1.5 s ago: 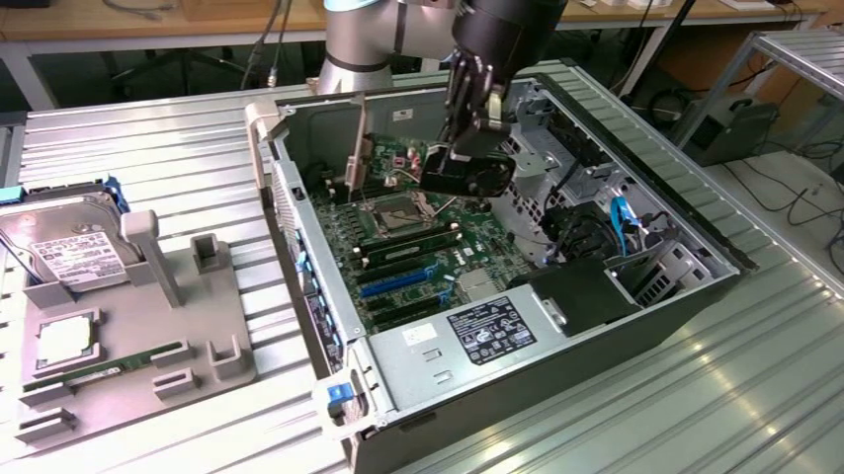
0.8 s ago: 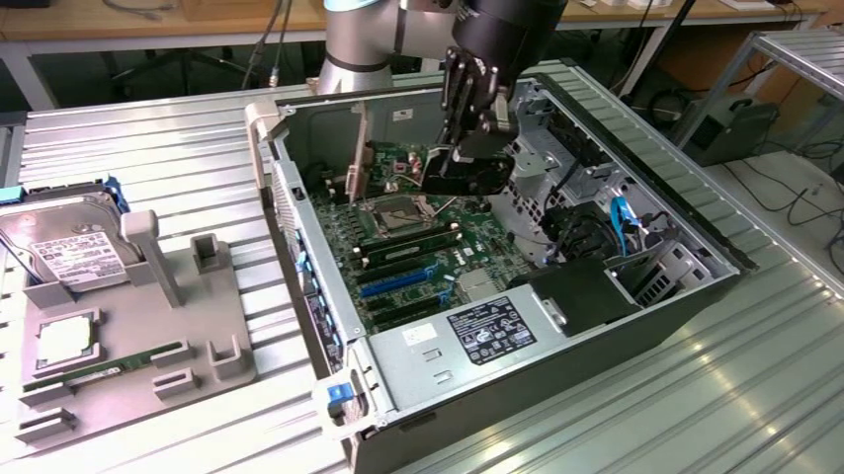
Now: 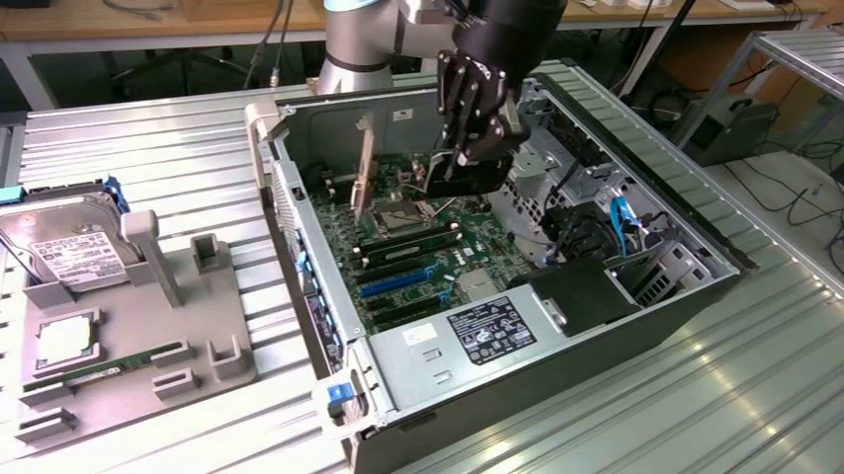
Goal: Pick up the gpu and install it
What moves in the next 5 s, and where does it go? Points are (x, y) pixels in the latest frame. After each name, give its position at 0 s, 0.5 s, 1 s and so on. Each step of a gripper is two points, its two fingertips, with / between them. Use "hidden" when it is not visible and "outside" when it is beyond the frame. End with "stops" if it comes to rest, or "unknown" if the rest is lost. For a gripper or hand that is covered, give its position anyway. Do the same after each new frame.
graphics card: (437, 178) (434, 188) (432, 198) (429, 209) (427, 215) (424, 220) (422, 225) (419, 229) (416, 234) (414, 236) (412, 239)
black two-finger gripper: (451, 169)/(454, 158) (449, 181)/(451, 170) (447, 193)/(448, 182) (445, 206)/(445, 194) (442, 213)/(441, 201) (439, 218)/(438, 207) (435, 224)/(434, 212) (432, 229)/(430, 217) (428, 234)/(427, 222) (426, 237)/(424, 225) (424, 240)/(422, 228)

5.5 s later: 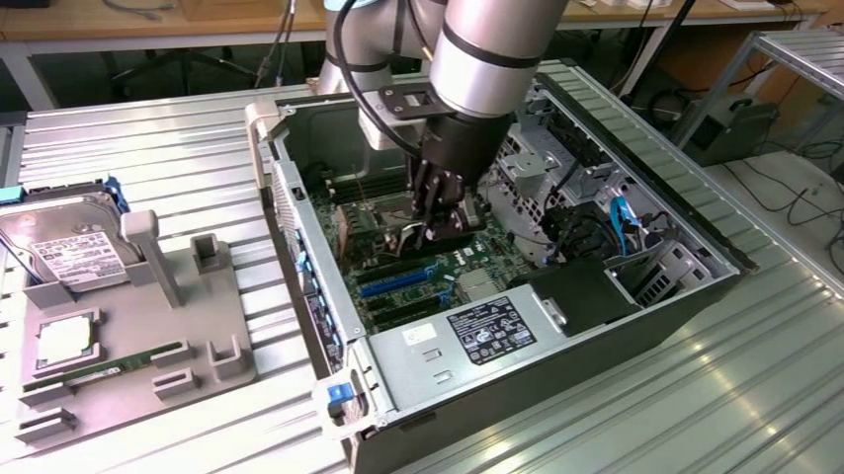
graphics card: (410, 242) (408, 247) (406, 251) (404, 256) (402, 261) (400, 269) stops
black two-finger gripper: (422, 244)/(421, 232) (420, 248)/(418, 237) (417, 253)/(416, 241) (415, 257)/(413, 246) (412, 262)/(411, 251) (410, 269)/(409, 258) stops

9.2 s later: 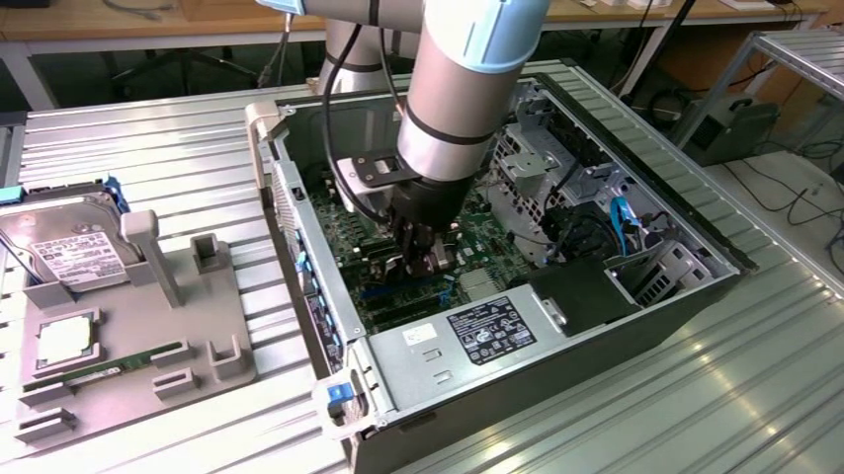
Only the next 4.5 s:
black two-finger gripper: (409, 273)/(407, 261) (408, 268)/(406, 254) (407, 263)/(405, 248) (406, 258)/(404, 241) (405, 254)/(403, 234) (403, 254)/(401, 234) (402, 255)/(399, 235) stops

